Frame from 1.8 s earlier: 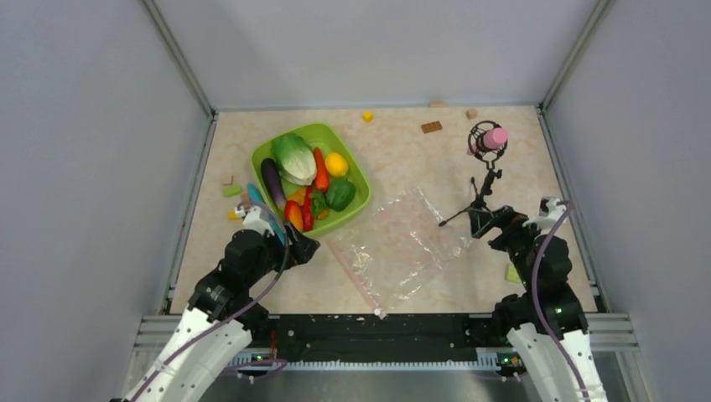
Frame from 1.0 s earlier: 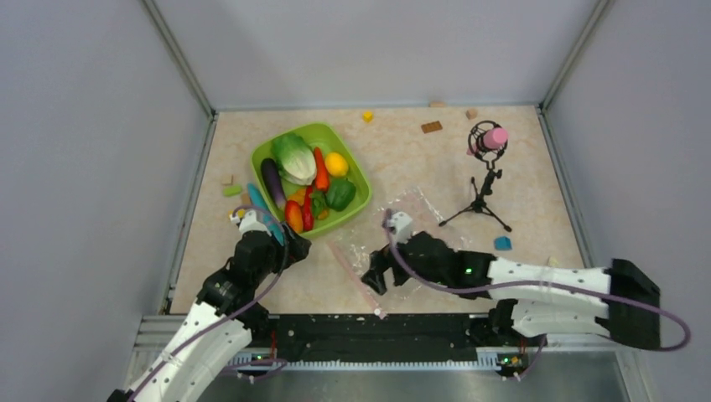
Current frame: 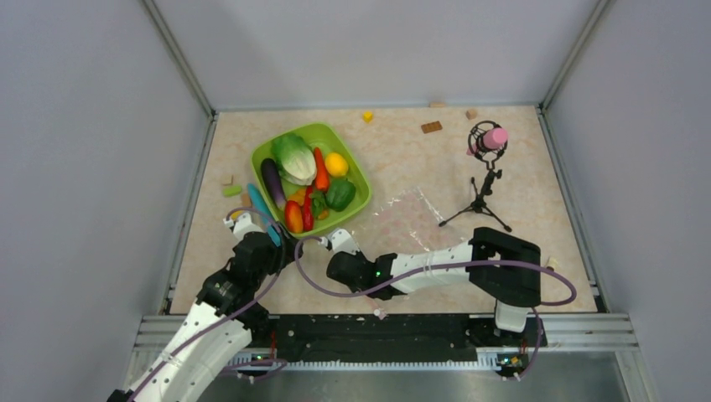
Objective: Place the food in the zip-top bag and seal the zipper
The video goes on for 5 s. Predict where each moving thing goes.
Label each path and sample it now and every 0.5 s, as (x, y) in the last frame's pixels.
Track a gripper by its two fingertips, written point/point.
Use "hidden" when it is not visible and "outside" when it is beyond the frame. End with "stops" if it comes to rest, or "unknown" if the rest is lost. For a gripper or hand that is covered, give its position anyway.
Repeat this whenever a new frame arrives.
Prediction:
clear zip-top bag: (399, 249) (400, 248) (396, 245) (384, 248) (369, 247) (387, 241) (402, 223) (416, 205) (426, 209) (424, 217) (422, 219)
left gripper: (293, 233)/(302, 247) (296, 234)/(305, 247) (323, 245)/(327, 252) (335, 250)/(337, 255) (326, 247)/(327, 251) (365, 223)/(365, 227) (379, 203)/(379, 207) (375, 195)/(375, 200) (371, 189)/(381, 208) (333, 167)/(349, 198) (291, 134)/(283, 160)
right gripper: (330, 269)/(339, 280) (343, 267)/(348, 274) (351, 262)/(353, 266) (344, 263)/(345, 266) (338, 256)/(339, 259) (371, 236)/(372, 240) (409, 224)/(410, 228) (437, 214)/(437, 218) (415, 219)/(416, 224) (397, 217)/(398, 222) (392, 210)/(393, 215)

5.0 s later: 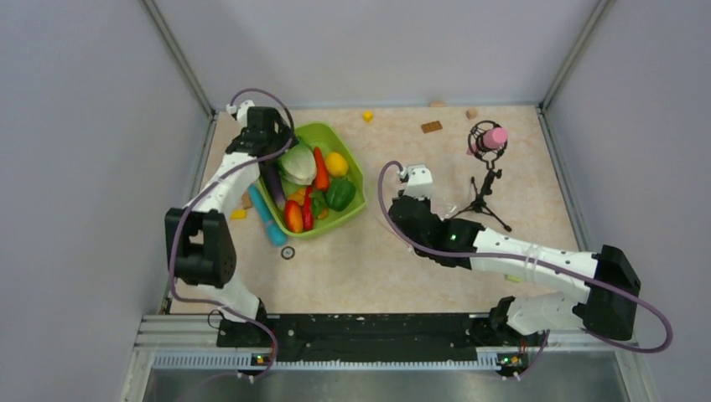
clear zip-top bag: (422, 219) (422, 219) (422, 220) (421, 221) (414, 222) (401, 222) (397, 219) (391, 224) (384, 235) (384, 241) (393, 235)
green lettuce: (293, 159) (299, 159) (305, 169) (317, 168) (337, 174) (360, 168) (374, 168) (374, 174) (371, 167) (370, 166) (369, 181)
yellow lemon: (337, 164) (338, 165) (343, 173) (344, 177) hidden hidden hidden hidden hidden hidden hidden
left gripper: (289, 131)/(278, 157) (294, 135)/(276, 162) (298, 149)/(285, 166) (311, 150)/(301, 164) (331, 161)/(322, 176) (350, 162)/(341, 175) (362, 165)/(354, 177) (364, 167)/(357, 178) (362, 160)/(355, 172) (361, 162)/(354, 173) (360, 174)/(354, 184)
right gripper: (391, 210)/(392, 214) (390, 208)/(391, 212) (392, 208)/(393, 213) (397, 215)/(398, 220) (394, 214)/(395, 218) (381, 213)/(382, 217) (385, 207)/(386, 210) (381, 210)/(382, 213) (373, 211)/(374, 215) (372, 205)/(373, 209) (389, 197)/(390, 200)

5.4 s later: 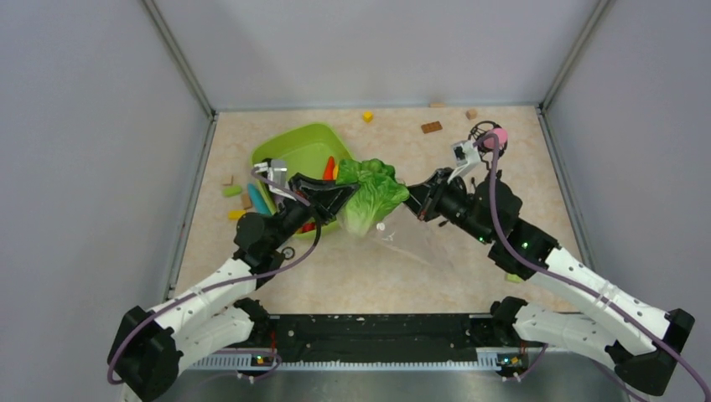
clear zip-top bag: (402, 230) (412, 253) (413, 269) (410, 276) (401, 264) (387, 239) (387, 232) (396, 240) (402, 247) (394, 242) (394, 249)
green lettuce: (369, 194) (368, 217) (369, 239) (370, 250) (355, 232) (330, 197) (341, 192) (355, 191) (362, 188) (360, 188) (365, 193)
left gripper: (360, 184)/(353, 194) (364, 202)/(361, 211) (366, 220)/(365, 229) (370, 232)/(368, 242) (353, 218)/(351, 231) (320, 187)/(319, 207) (330, 184)/(327, 202) (344, 184)/(343, 197) (350, 184)/(353, 193) (350, 185)/(353, 193) (353, 191)/(359, 198)
right gripper: (403, 190)/(404, 193) (396, 195)/(397, 199) (385, 202)/(386, 206) (376, 211)/(377, 214) (375, 218)/(377, 221) (377, 223)/(378, 227) (376, 220)/(377, 223) (376, 213)/(378, 216) (377, 204)/(378, 208) (376, 198)/(377, 201) (378, 193)/(379, 196)

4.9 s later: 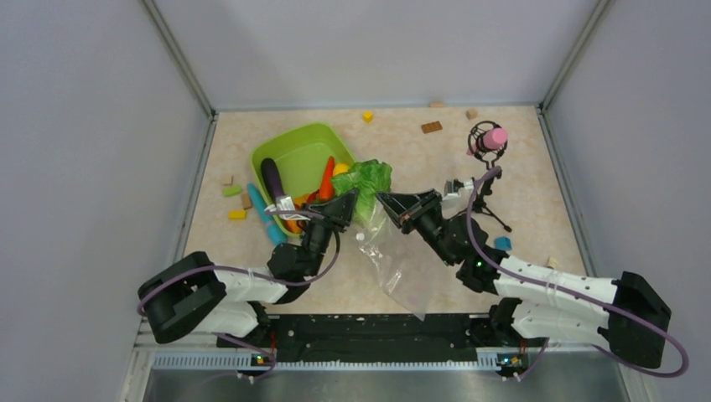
clear zip-top bag: (394, 251) (394, 236) (406, 235) (411, 238) (411, 239) (410, 239) (404, 237) (398, 234) (390, 229) (372, 224) (386, 211)
green lettuce: (364, 192) (366, 197) (365, 208) (362, 214) (360, 215) (360, 214) (356, 215) (348, 216) (348, 213) (366, 204) (381, 211)
left gripper: (355, 190)/(359, 197) (340, 199)/(357, 210) (317, 201)/(325, 211) (314, 209)/(329, 217) (323, 222)/(335, 227) (332, 232)/(341, 235) (335, 232)/(343, 239) (335, 232)/(345, 240) (338, 226)/(347, 233) (343, 205)/(343, 209) (366, 192)/(366, 196)
right gripper: (377, 193)/(378, 197) (386, 190)/(388, 193) (385, 193)/(386, 196) (380, 200)/(381, 203) (378, 200)/(379, 203) (377, 198)/(378, 201) (372, 198)/(373, 201) (365, 197)/(366, 200) (366, 197)/(368, 201) (386, 205)/(387, 209) (410, 205)/(411, 208)

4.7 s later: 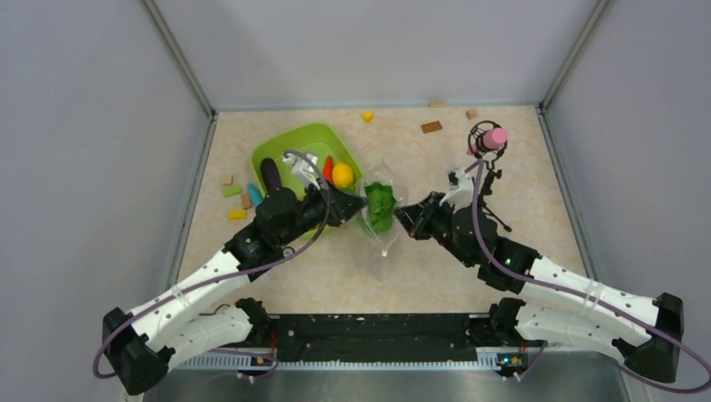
clear zip-top bag: (380, 215) (392, 206) (409, 203) (401, 201) (395, 201) (394, 201) (397, 201) (398, 201) (401, 200) (402, 200) (397, 203)
green lettuce: (379, 209) (383, 213) (402, 218) (397, 216) stops
yellow lemon: (343, 175) (343, 175) hidden (343, 175) (343, 175) (343, 176) (348, 179) (351, 186) (352, 191) (342, 176) (372, 177)
green bell pepper: (347, 202) (347, 202) (347, 202) (347, 202) (347, 202) (347, 202) (346, 203) (341, 205) (335, 208) stops
left gripper: (366, 200)/(366, 203) (366, 185)/(366, 189) (374, 169)/(393, 192) (328, 165)/(358, 183) (324, 149)/(341, 176) (332, 136)/(345, 163) (339, 138)/(351, 166) (344, 147)/(358, 176) (347, 156)/(358, 183) (336, 155)/(349, 170) (365, 162)/(381, 179)
right gripper: (394, 210)/(396, 213) (424, 201)/(425, 204) (438, 199)/(439, 202) (423, 195)/(424, 199) (415, 193)/(416, 196) (413, 192)/(414, 196) (415, 194)/(416, 198) (418, 194)/(419, 198) (420, 194)/(421, 198) (421, 194)/(422, 198) (415, 199)/(416, 203)

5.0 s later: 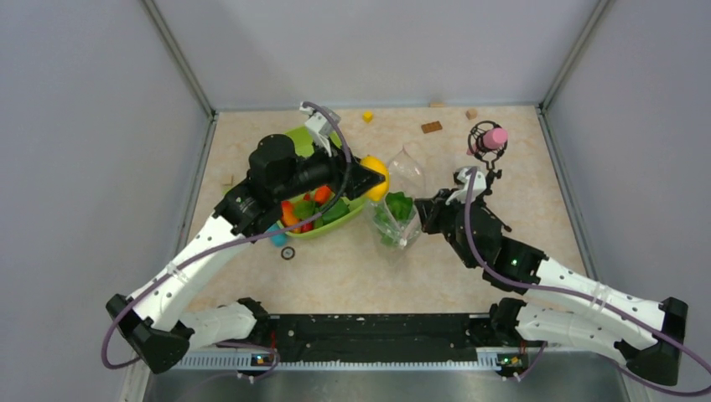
clear zip-top bag: (397, 203) (394, 211) (407, 215) (410, 216) (407, 214) (404, 212) (401, 210) (397, 208) (394, 206) stops
green lettuce: (394, 218) (392, 220) (406, 227) (411, 229) (409, 227) (407, 225) (405, 223) (403, 221) stops
yellow lemon: (374, 178) (401, 184) (400, 197) (398, 203) (395, 206) (393, 208) (390, 210) (387, 212) (384, 214) stops
green bell pepper: (333, 211) (333, 211) (333, 211) (335, 211) (337, 211) (339, 211) (342, 210) stops
red-orange mango: (289, 217) (289, 217) (289, 217) (290, 218) (292, 220) (293, 222) (295, 224) (297, 226) stops
left gripper: (368, 162)/(383, 180) (400, 163)/(411, 187) (398, 166)/(409, 190) (390, 170)/(398, 193) (377, 173)/(383, 196) (364, 176)/(367, 198) (351, 180)/(351, 200) (338, 183)/(335, 203) (325, 187)/(319, 205) (316, 187)/(309, 206) (311, 183)/(308, 204)
right gripper: (414, 200)/(416, 203) (412, 203)/(413, 207) (411, 188)/(412, 191) (410, 180)/(411, 184) (409, 180)/(410, 183) (409, 179)/(410, 182) stops

